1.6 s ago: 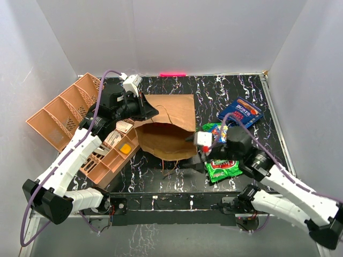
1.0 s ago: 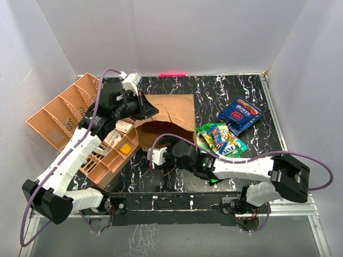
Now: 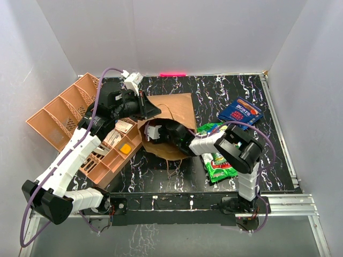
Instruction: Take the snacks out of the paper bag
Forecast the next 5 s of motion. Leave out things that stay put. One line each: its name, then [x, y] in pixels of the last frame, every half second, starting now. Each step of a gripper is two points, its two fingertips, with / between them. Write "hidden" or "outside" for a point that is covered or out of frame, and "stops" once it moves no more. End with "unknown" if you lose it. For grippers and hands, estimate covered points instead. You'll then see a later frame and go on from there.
brown paper bag: [168, 126] [168, 125] [168, 123] [169, 122] [170, 124] [169, 124] [168, 117] [169, 118] [169, 119] [167, 122] [165, 124]
robot's left gripper: [161, 111]/[161, 111] [162, 111]/[162, 111] [161, 112]/[161, 112] [159, 112]/[159, 112] [158, 116]/[158, 116] [159, 117]/[159, 117] [158, 121]/[158, 121] [155, 120]/[155, 120] [157, 118]/[157, 118] [161, 112]/[161, 112] [162, 112]/[162, 112]
robot's right gripper: [159, 130]/[160, 120] [155, 129]/[156, 118] [151, 118]/[152, 109] [153, 109]/[153, 108] [154, 119]/[156, 110] [152, 124]/[154, 110] [156, 112]/[158, 107] [160, 111]/[161, 111] [160, 119]/[160, 119] [157, 126]/[162, 116] [159, 129]/[166, 119]

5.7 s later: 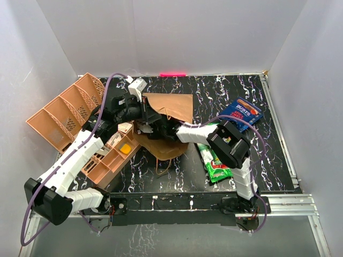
brown paper bag: [165, 124] [163, 122] [160, 114] [158, 111] [158, 111] [165, 119] [166, 119] [166, 119] [164, 108] [159, 98] [154, 93]
pink snack packet: hidden hidden hidden hidden hidden hidden hidden [176, 131] [199, 114] [215, 104] [213, 107]
robot's left gripper: [161, 116]/[161, 116] [160, 117]/[160, 117] [159, 118]/[159, 118] [159, 116]/[159, 116] [157, 112]/[157, 112] [157, 109]/[157, 109] [157, 106]/[157, 106] [161, 97]/[161, 97] [160, 75]/[160, 75] [141, 72]/[141, 72] [130, 67]/[132, 61]
robot's right gripper: [160, 129]/[160, 118] [158, 121]/[158, 111] [157, 110]/[157, 102] [157, 105]/[156, 99] [159, 105]/[159, 104] [160, 114]/[160, 114] [165, 130]/[165, 129] [182, 135]/[182, 135] [218, 110]/[219, 110] [217, 113]/[218, 113] [215, 115]/[215, 115]

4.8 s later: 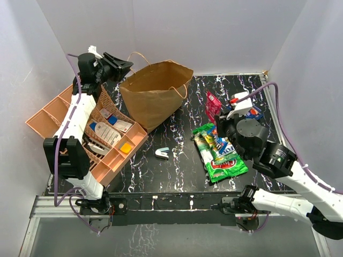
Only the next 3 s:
pink snack packet: [213, 107] [214, 107] [241, 107] [243, 111] [240, 116] stops
robot's left gripper: [131, 68]/[133, 64] [123, 69]/[132, 57] [111, 70]/[124, 60] [117, 74]/[133, 71] [123, 78]/[141, 83] [113, 83]/[133, 86] [86, 90]/[108, 92]
robot's right gripper: [216, 115]/[216, 115] [214, 113]/[214, 113] [241, 108]/[241, 108] [244, 112]/[244, 112] [247, 115]/[257, 129] [207, 104]/[223, 103] [243, 98]/[267, 86]

